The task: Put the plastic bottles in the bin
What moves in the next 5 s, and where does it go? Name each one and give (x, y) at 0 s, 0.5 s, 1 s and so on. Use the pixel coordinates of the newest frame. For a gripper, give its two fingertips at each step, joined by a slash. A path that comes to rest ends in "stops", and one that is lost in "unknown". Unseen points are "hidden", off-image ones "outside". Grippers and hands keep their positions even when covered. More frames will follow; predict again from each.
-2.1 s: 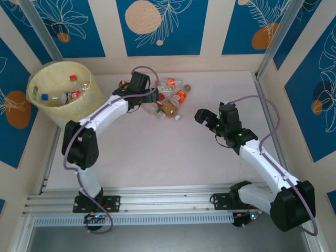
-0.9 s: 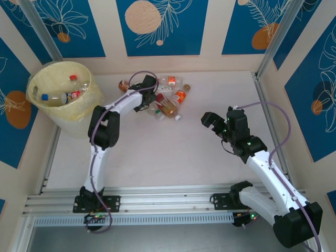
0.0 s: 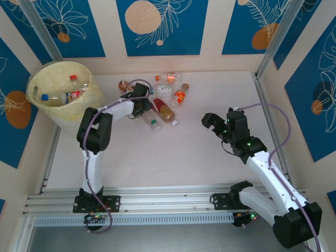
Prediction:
clear bottle with green band: (150, 118) (148, 118) (147, 114) (143, 107) (125, 100) (85, 87) (57, 87) (51, 93) (51, 97) stops
robot's left gripper: (139, 111)/(147, 107) (140, 108)/(149, 105) (140, 101)/(149, 99) (137, 90)/(146, 89) (116, 78)/(127, 79) (64, 68)/(78, 63) (26, 69)/(40, 61) (15, 83)/(27, 75) (8, 85)/(30, 70) (40, 77)/(62, 65) (93, 74)/(114, 68)
robot's right gripper: (206, 118)/(220, 127) (206, 118)/(220, 127) (198, 115)/(211, 121) (183, 120)/(196, 120) (173, 121)/(186, 117) (170, 119)/(184, 116) (171, 117)/(185, 114) (171, 115)/(186, 111) (171, 115)/(186, 111) (173, 115)/(189, 113) (183, 113)/(200, 115)

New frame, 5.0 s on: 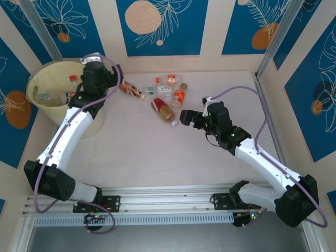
red and gold labelled bottle: (163, 111) (163, 111) (163, 111) (163, 111) (162, 112) (160, 112) (159, 115) (158, 113) (157, 108) (149, 102) (141, 96)
robot's left gripper: (94, 74)/(115, 68) (128, 85)/(147, 82) (142, 96)/(158, 90) (148, 106)/(163, 97) (152, 110)/(164, 104) (154, 107)/(165, 104) (155, 107)/(165, 106) (155, 103)/(165, 102) (156, 97)/(166, 97) (150, 91)/(160, 91) (139, 79)/(150, 82)
robot's right gripper: (183, 113)/(200, 115) (192, 115)/(208, 119) (189, 118)/(204, 119) (190, 118)/(205, 120) (191, 118)/(207, 120) (192, 119)/(207, 120) (192, 119)/(208, 120) (192, 119)/(207, 120) (187, 120)/(202, 121) stops

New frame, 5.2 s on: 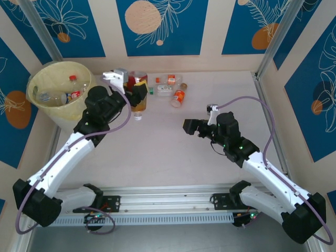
red and gold labelled bottle: (138, 94) (127, 92) (111, 83) (82, 79) (57, 76) (60, 78) (63, 82) stops
robot's left gripper: (133, 77)/(145, 81) (123, 76)/(136, 81) (104, 70)/(120, 75) (53, 53)/(70, 50) (35, 70)/(44, 59) (33, 73)/(37, 59) (32, 75)/(41, 54) (54, 71)/(67, 53) (112, 68)/(128, 61) (144, 95)/(157, 93) (138, 103)/(152, 101)
robot's right gripper: (185, 121)/(200, 121) (183, 120)/(198, 119) (177, 120)/(192, 118) (173, 119)/(187, 116) (175, 117)/(190, 114) (176, 117)/(192, 114) (176, 118)/(192, 115) (179, 116)/(196, 115) (186, 114)/(203, 119) (173, 102)/(189, 107) (171, 99)/(186, 104)

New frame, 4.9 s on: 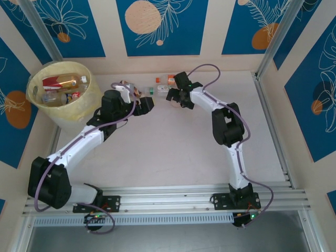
orange labelled bottle with gold cap: (179, 96) (179, 97) (185, 101) (189, 110) (177, 116) (167, 119) (166, 120) (159, 118) (146, 114) (128, 107) (81, 77)
robot's left gripper: (139, 102)/(153, 100) (138, 104)/(152, 103) (143, 105)/(156, 104) (152, 108)/(163, 106) (163, 103)/(173, 102) (165, 102)/(171, 101) (165, 102)/(170, 101) (161, 101)/(165, 101) (139, 92)/(146, 92) (118, 82)/(126, 84) (59, 52)/(70, 50)
robot's right gripper: (171, 98)/(187, 104) (174, 101)/(183, 104) (181, 109)/(190, 111) (184, 120)/(193, 121) (172, 127)/(180, 125) (166, 130)/(173, 128) (163, 132)/(175, 127) (168, 124)/(183, 118) (189, 115)/(206, 117) (197, 114)/(213, 120) (192, 116)/(208, 122)

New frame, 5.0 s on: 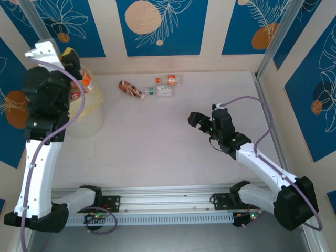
orange labelled bottle with gold cap: (81, 77) (70, 81) (73, 82) (73, 89) (72, 93) (72, 93) hidden (72, 93) stops
robot's left gripper: (58, 52)/(69, 50) (42, 57)/(51, 53) (58, 62)/(66, 58) (61, 68)/(80, 61) (64, 77)/(83, 69) (67, 87)/(85, 77) (92, 65)/(112, 59) (131, 71)/(150, 70) (137, 81)/(155, 78) (128, 87)/(144, 80) (120, 89)/(133, 79)
robot's right gripper: (192, 116)/(208, 121) (191, 116)/(207, 121) (192, 117)/(207, 123) (192, 118)/(208, 124) (193, 118)/(209, 125) (194, 119)/(210, 126) (194, 116)/(209, 123) (197, 116)/(212, 123) (200, 119)/(215, 126) (203, 121)/(219, 128) (205, 121)/(222, 128)

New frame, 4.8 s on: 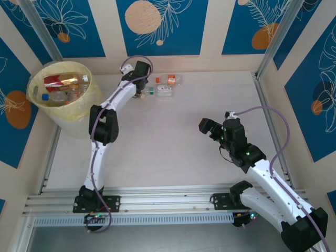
brown coffee bottle: (131, 89) (131, 90) (131, 90) (132, 90) (134, 86) (136, 83) (138, 79) (125, 78) (95, 80) (71, 85) (63, 89)
robot's left gripper: (124, 87)/(138, 79) (119, 91)/(132, 82) (122, 94)/(132, 86) (126, 91)/(134, 87) (131, 76)/(140, 74) (140, 75)/(149, 73) (134, 77)/(143, 75) (129, 73)/(138, 71) (96, 76)/(107, 73) (60, 80)/(70, 73) (44, 95)/(52, 82)
robot's right gripper: (204, 121)/(220, 128) (206, 122)/(222, 129) (206, 122)/(222, 129) (206, 121)/(222, 128) (206, 121)/(222, 129) (204, 121)/(220, 128) (202, 119)/(217, 126) (190, 119)/(204, 122) (184, 117)/(199, 119) stops

